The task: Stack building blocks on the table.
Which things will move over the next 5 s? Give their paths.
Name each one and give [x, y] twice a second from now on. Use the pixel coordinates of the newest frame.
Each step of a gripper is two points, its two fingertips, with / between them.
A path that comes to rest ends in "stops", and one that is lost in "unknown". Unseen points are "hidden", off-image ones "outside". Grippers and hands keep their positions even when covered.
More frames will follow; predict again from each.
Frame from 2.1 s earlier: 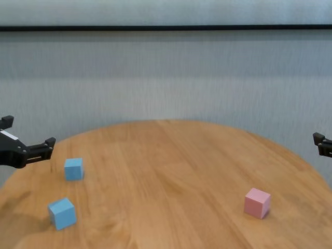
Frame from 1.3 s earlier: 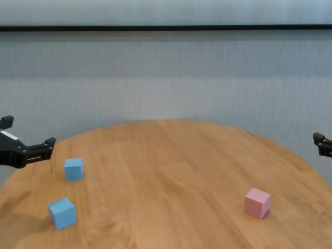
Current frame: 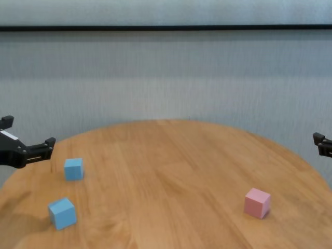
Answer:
robot's left gripper: [16, 107]/[55, 129] [15, 108]/[53, 130] [16, 119]/[51, 144] [26, 139]/[56, 166] [26, 142]/[56, 169] [20, 137]/[51, 164] [22, 138]/[52, 165] [26, 147]/[55, 173] [39, 157]/[65, 183] [53, 167]/[75, 194] [57, 173]/[79, 200]

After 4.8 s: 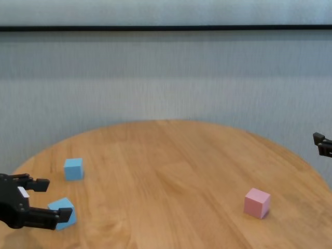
blue cube: [62, 214] [62, 214] [62, 214] [62, 214] [62, 214] [62, 214] [62, 214] [62, 214] [71, 209] [95, 197] [127, 188]
robot's left gripper: [56, 172]/[78, 199] [59, 174]/[80, 201] [62, 175]/[83, 201] [64, 179]/[85, 203] [63, 184]/[84, 207] [60, 190]/[82, 213] [60, 193]/[80, 214] [63, 196]/[78, 211] [66, 197]/[76, 207] [84, 191]/[92, 200] [125, 179]/[133, 189]

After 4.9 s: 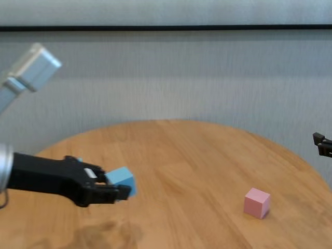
blue cube: [121, 184] [149, 202] [157, 206] [156, 212] [154, 218] [154, 222] stops
robot's left gripper: [116, 180]/[124, 190] [149, 185]/[156, 196] [159, 195]/[167, 207] [164, 200]/[170, 212] [163, 198]/[172, 215] [161, 187]/[176, 213] [138, 145]/[162, 164] [78, 101]/[109, 111] [47, 92]/[81, 101] [51, 94]/[85, 103] [53, 94]/[88, 103]
robot's right gripper: [317, 135]/outside [317, 135]/outside [317, 135]/outside [317, 135]/outside [317, 135]/outside [317, 135]/outside [317, 135]/outside [317, 135]/outside [316, 137]/outside [301, 152]/outside [276, 185]/[309, 167]

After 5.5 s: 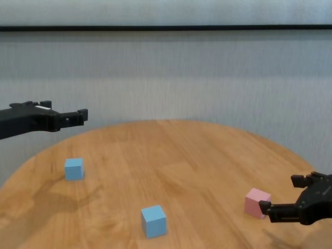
pink cube: [257, 203] [257, 203] [257, 203] [257, 203] [257, 203] [257, 203] [247, 193] [234, 180] [222, 167] [170, 179] [157, 190]
robot's right gripper: [262, 201]/[292, 179] [253, 201]/[282, 181] [247, 198]/[276, 180] [245, 198]/[273, 181] [240, 199]/[268, 183] [240, 198]/[265, 183] [244, 196]/[262, 185] [244, 189]/[256, 182] [213, 169]/[224, 162] [162, 172]/[174, 163] [144, 183]/[156, 174]

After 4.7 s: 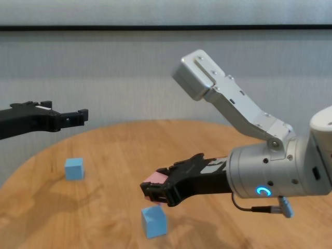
pink cube: [157, 188] [156, 191] [154, 194] [151, 197] [150, 200] [150, 201] [151, 202] [151, 202] stops
robot's right gripper: [151, 178]/[162, 169] [143, 184]/[155, 176] [142, 186]/[153, 178] [139, 189]/[151, 181] [137, 194]/[149, 185] [136, 196]/[148, 187] [138, 196]/[149, 188] [138, 196]/[150, 187] [138, 196]/[150, 187] [134, 198]/[152, 185] [128, 187]/[156, 166]

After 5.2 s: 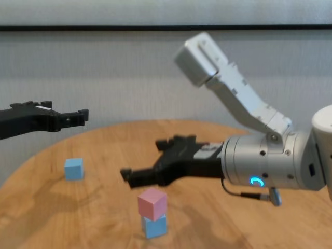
robot's left gripper: [55, 94]/[89, 104] [55, 94]/[89, 104] [57, 98]/[91, 107] [65, 115]/[100, 124] [54, 127]/[91, 134] [49, 131]/[86, 139] [52, 136]/[88, 145] [54, 140]/[90, 149] [60, 145]/[96, 154] [63, 148]/[99, 158] [63, 149]/[98, 159]
robot's right gripper: [130, 168]/[161, 146] [184, 96]/[221, 77] [228, 72]/[267, 55] [224, 74]/[264, 57] [222, 74]/[261, 57] stops

